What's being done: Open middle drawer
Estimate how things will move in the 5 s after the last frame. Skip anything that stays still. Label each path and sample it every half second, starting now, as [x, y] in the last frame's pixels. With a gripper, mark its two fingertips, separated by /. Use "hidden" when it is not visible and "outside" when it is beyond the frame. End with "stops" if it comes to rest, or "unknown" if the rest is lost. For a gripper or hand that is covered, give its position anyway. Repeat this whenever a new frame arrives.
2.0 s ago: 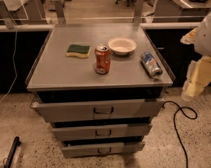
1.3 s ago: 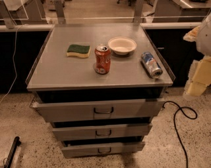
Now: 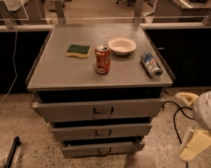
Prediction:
robot gripper: [176, 95]/[180, 159] [170, 106]/[174, 167] [167, 113]/[169, 167] [166, 124]/[164, 167] [167, 135]/[162, 167] [166, 133]/[156, 167] [163, 132]/[149, 167] [157, 122]/[139, 162] [154, 117]/[136, 158] [151, 116]/[134, 157] [144, 118]/[131, 160]

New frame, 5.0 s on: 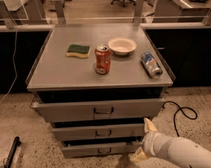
robot gripper: [144, 118]/[131, 160] [140, 122]/[130, 164] [138, 122]/[129, 162] [137, 120]/[127, 158] [136, 118]/[124, 154] [134, 119]/[122, 154] [130, 120]/[121, 155] [129, 119]/[119, 151] [130, 118]/[119, 148] [132, 118]/[119, 147] [130, 119]/[119, 142]

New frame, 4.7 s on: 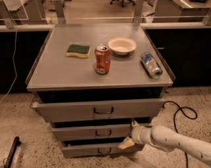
gray drawer with black handle: [103, 129] [103, 130] [103, 131] [103, 131] [103, 132] [103, 133] [103, 134] [103, 137] stops
robot gripper: [132, 118]/[119, 147] [130, 119]/[119, 140] [126, 122]/[121, 133] [125, 124]/[120, 133] [125, 124]/[120, 134] [124, 126]/[120, 135] [124, 128]/[121, 137] [125, 132]/[122, 140] [126, 132]/[122, 143] [128, 130]/[121, 145] [129, 127]/[121, 148]

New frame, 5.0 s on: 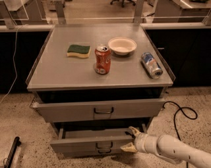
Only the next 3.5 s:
gray drawer with black handle: [103, 138] [103, 138] [103, 138] [103, 139] [103, 142] [103, 145] stops
robot gripper: [129, 127]/[121, 148] [131, 126]/[120, 151] [129, 129]/[121, 147] [126, 133]/[122, 142] outside outside outside [144, 166]/[138, 167]

